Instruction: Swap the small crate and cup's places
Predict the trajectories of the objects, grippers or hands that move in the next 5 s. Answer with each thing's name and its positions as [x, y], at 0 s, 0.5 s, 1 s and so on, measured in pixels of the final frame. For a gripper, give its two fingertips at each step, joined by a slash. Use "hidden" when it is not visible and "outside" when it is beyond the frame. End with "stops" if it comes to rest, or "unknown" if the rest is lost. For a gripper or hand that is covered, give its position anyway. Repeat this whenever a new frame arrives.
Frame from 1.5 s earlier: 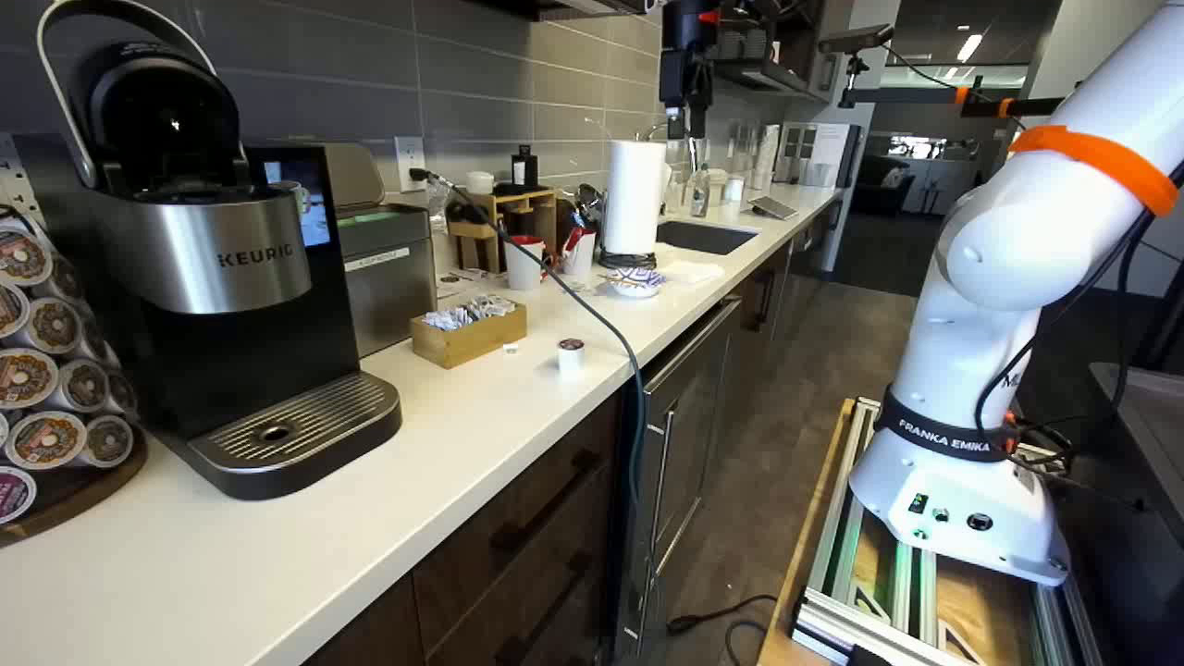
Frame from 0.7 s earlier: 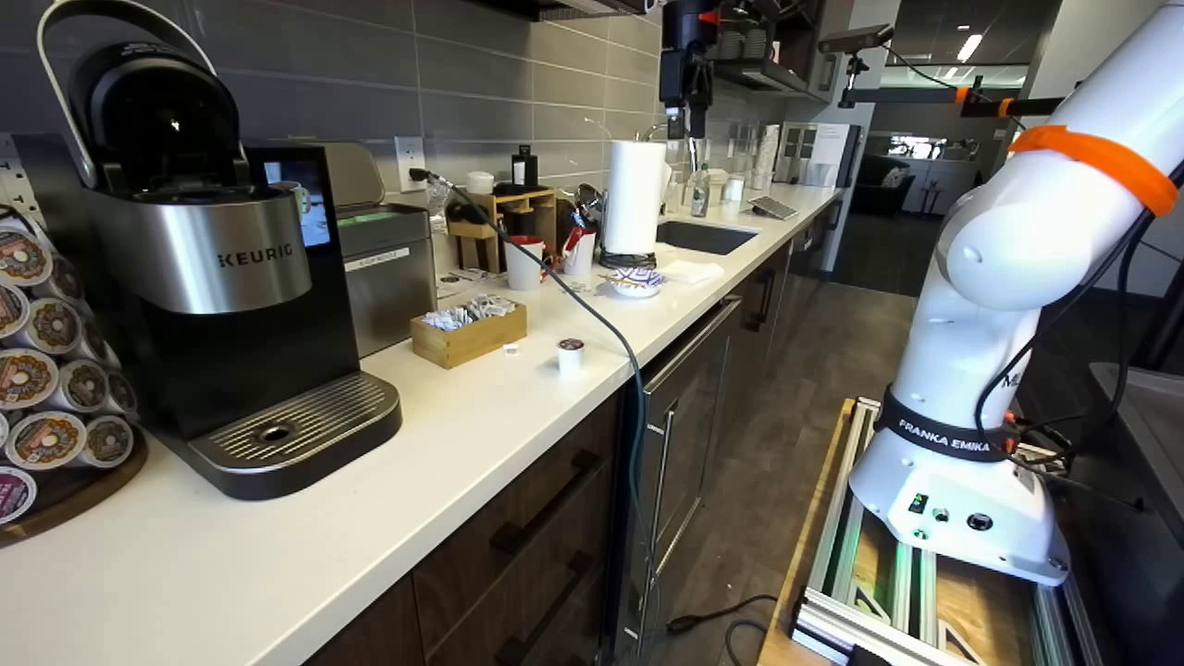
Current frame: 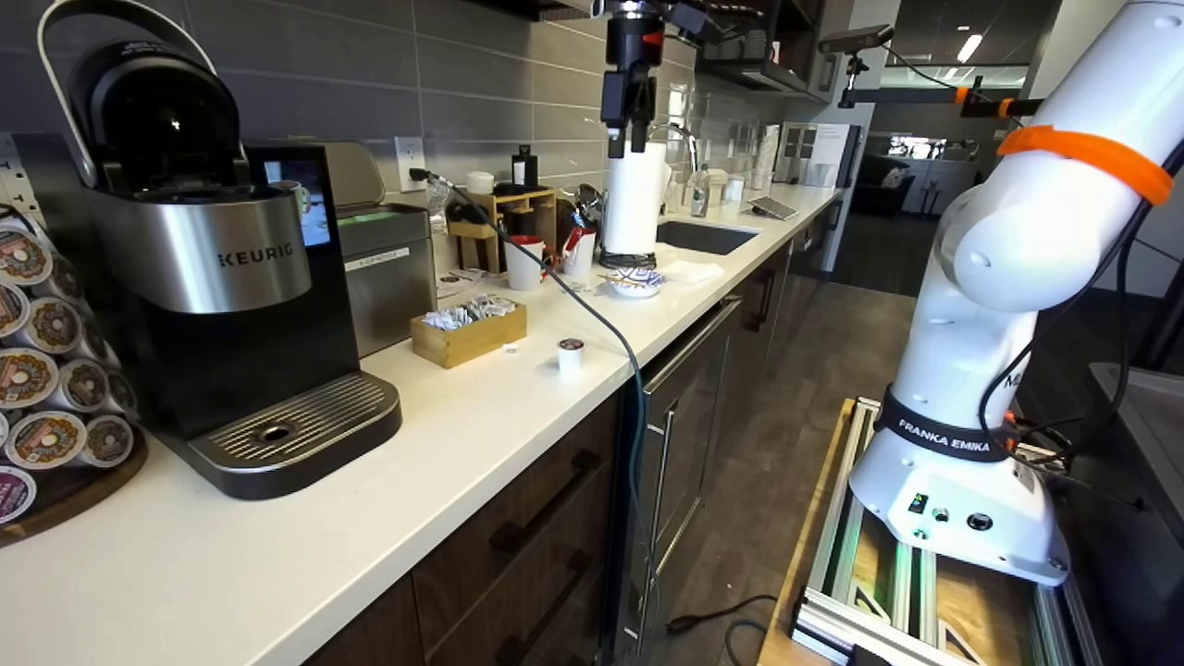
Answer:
gripper: [637, 152]/[618, 158] [599, 202]/[572, 209] [578, 237]/[540, 242] [544, 234]/[505, 234] [528, 260]/[488, 259] [540, 281]/[502, 282] [544, 287]/[509, 292] [540, 293]/[505, 301] [529, 303]/[508, 309] [522, 308]/[506, 313] [512, 313]/[508, 314]

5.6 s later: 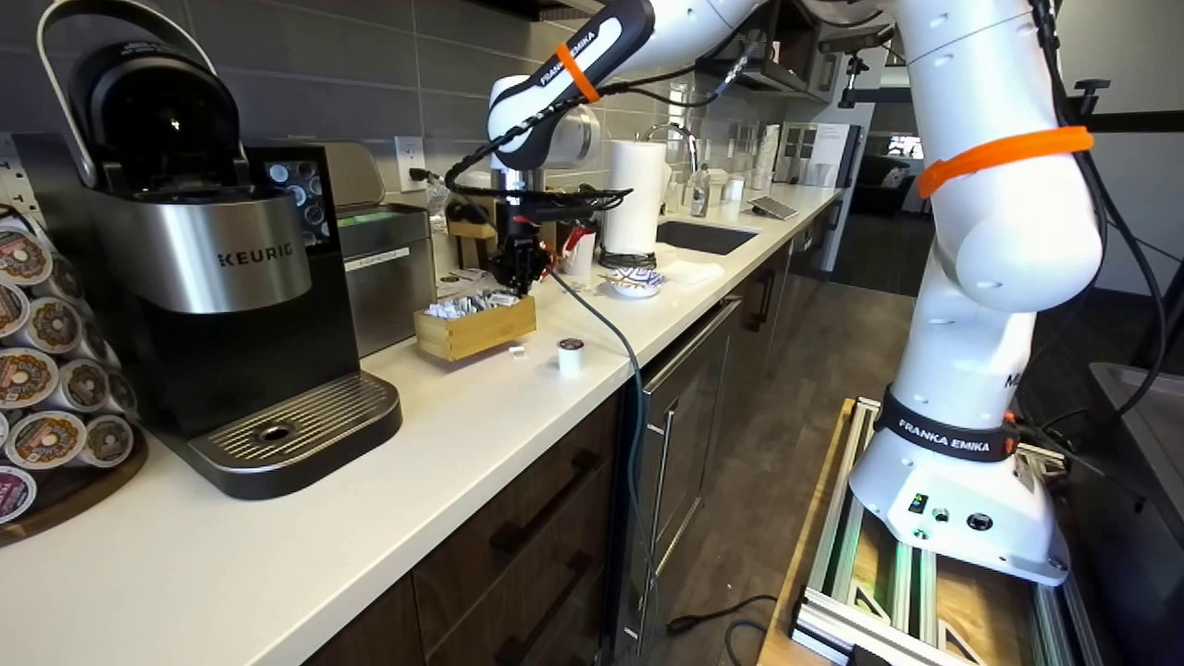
small wooden crate of packets: [475, 326] [489, 291] [547, 233] [594, 218] [597, 232] [589, 249] [571, 260] [550, 262] [536, 265] [528, 268] [519, 274]
gripper: [522, 306]/[518, 307] [535, 277]/[530, 277] [596, 232]/[591, 232] [645, 219]/[639, 218] [645, 240]/[640, 239] [634, 254]/[629, 253] [620, 270]/[615, 269] [598, 269]/[593, 268] [579, 268]/[574, 268] [574, 268]/[569, 267] [564, 270]/[559, 270]

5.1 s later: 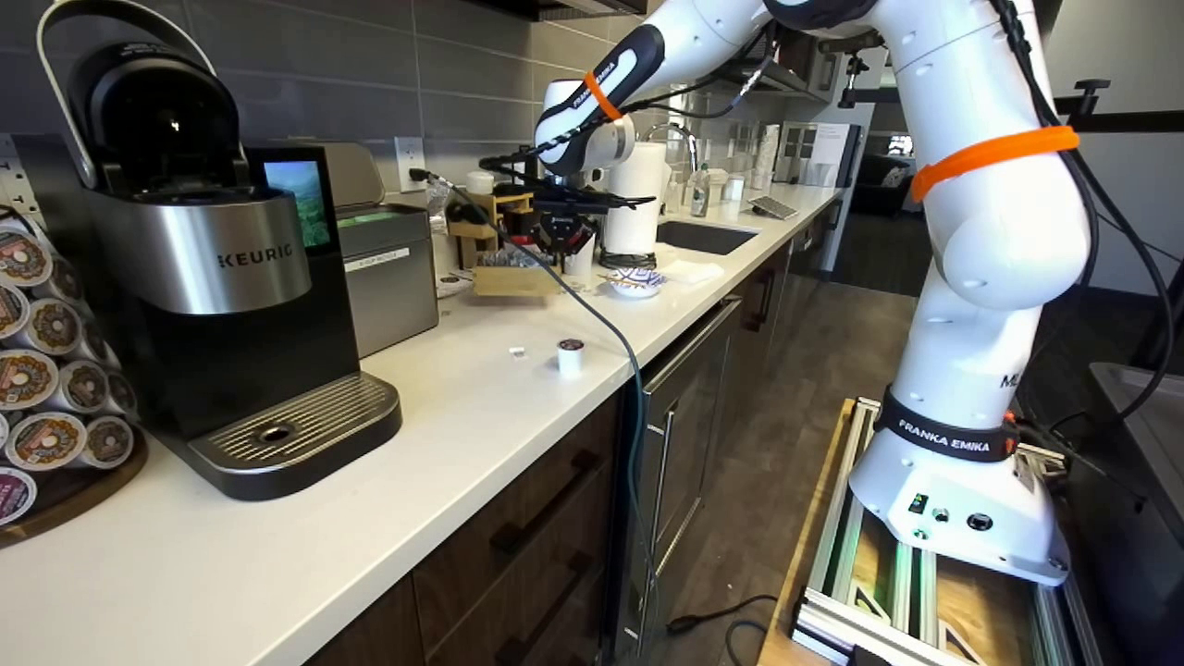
small wooden crate of packets: [516, 276] [513, 278] [505, 279] [488, 284] [478, 285] stops
gripper: [561, 271]/[556, 270] [557, 273]/[553, 273] [550, 273]/[545, 273] [530, 280]/[525, 280] [519, 280]/[514, 280] [517, 277]/[505, 277] [536, 272]/[502, 272] [553, 264]/[512, 263] [566, 271]/[525, 274] [567, 285]/[527, 287] [576, 295]/[537, 294]

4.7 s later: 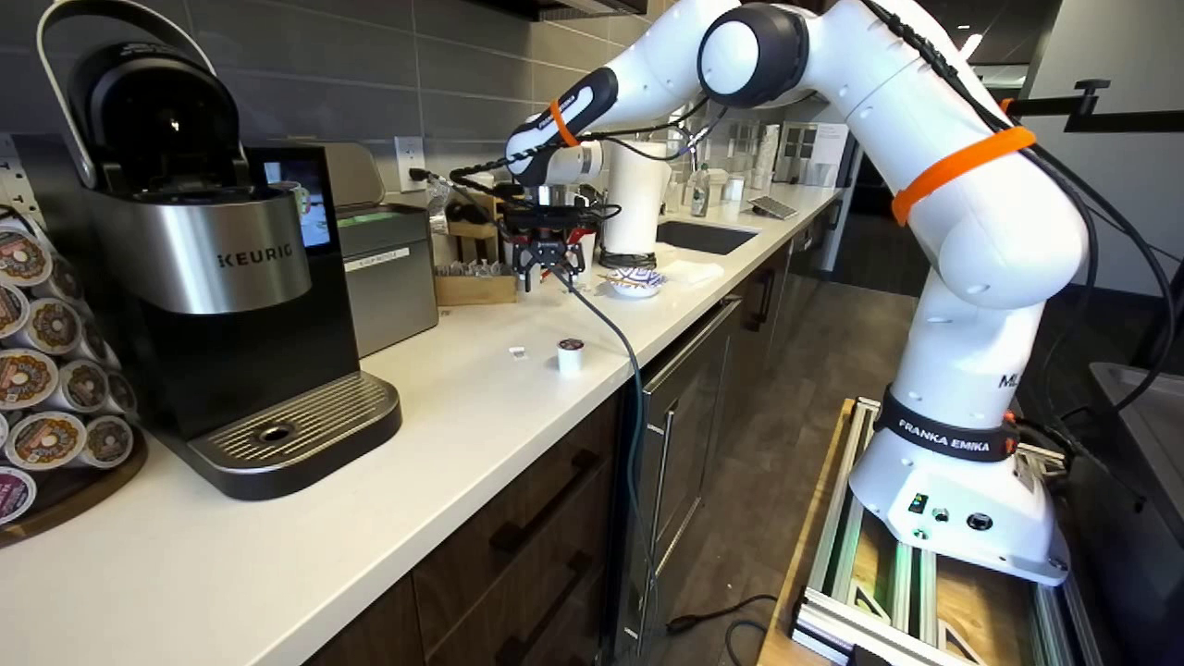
gripper: [570, 292]/[531, 292] [580, 284]/[541, 282] [590, 252]/[549, 247] [576, 237]/[538, 225] [571, 240]/[534, 227] [575, 231]/[538, 221] [566, 236]/[529, 228] [558, 250]/[525, 241] [547, 259]/[530, 254] [540, 260]/[537, 259] [545, 256]/[541, 255]

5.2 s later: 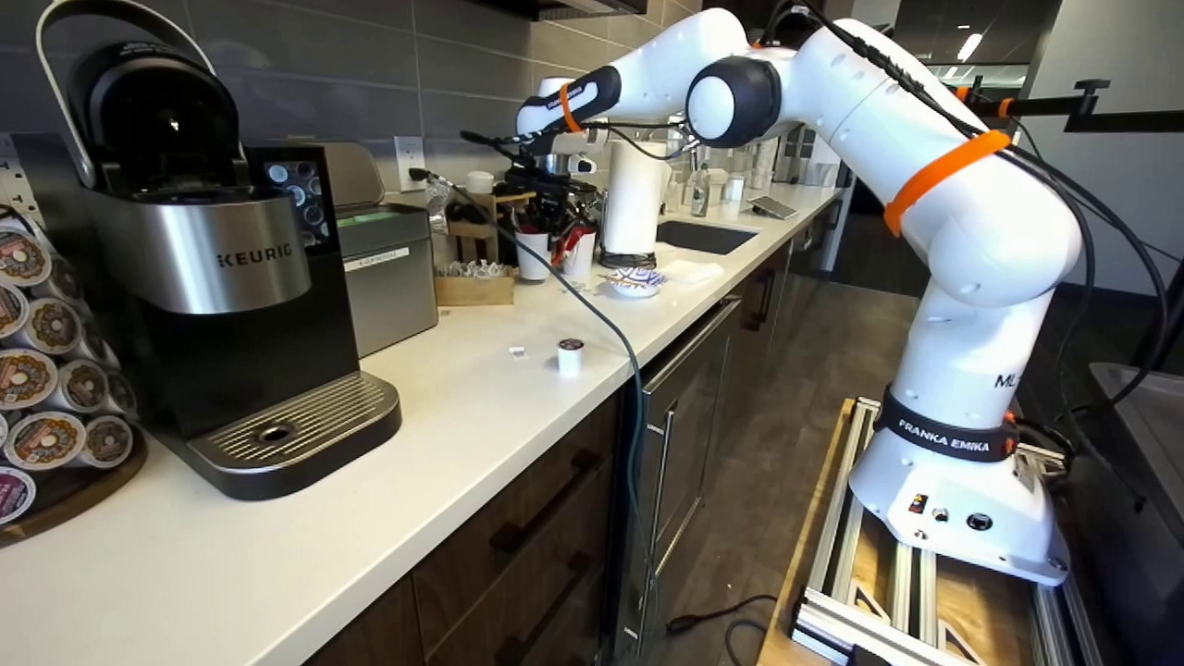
white utensil cup with red interior: [531, 253] [551, 250] [571, 247] [578, 241] [556, 231] [532, 232] [503, 255] [478, 277] [473, 291] [478, 298] [481, 302]
gripper: [551, 250]/[548, 249] [561, 245]/[557, 244] [591, 243]/[586, 243] [612, 233]/[608, 233] [590, 210]/[585, 210] [553, 216]/[549, 216] [520, 241]/[515, 242] [501, 266]/[497, 267] [493, 277]/[488, 277] [505, 280]/[500, 280] [504, 285]/[499, 286]

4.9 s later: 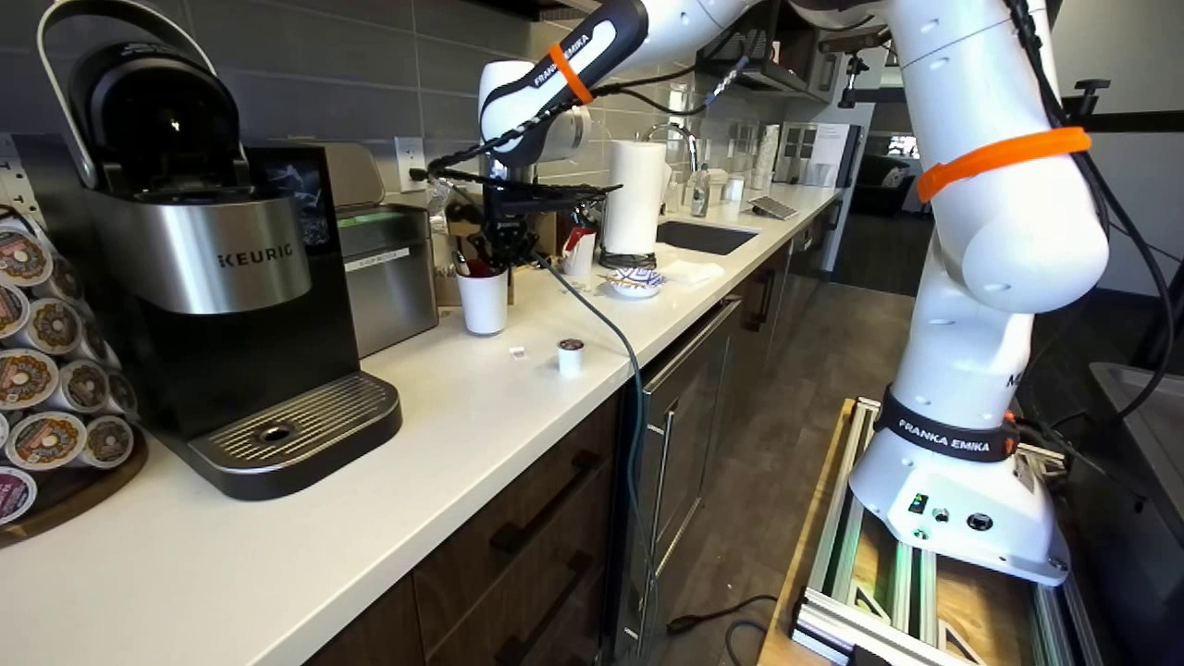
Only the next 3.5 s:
gripper: [505, 283]/[501, 284] [499, 290]/[494, 290] [500, 295]/[495, 296] [501, 295]/[496, 295] [503, 295]/[498, 295] [510, 287]/[484, 288] [526, 262]/[483, 263] [554, 231]/[519, 232]

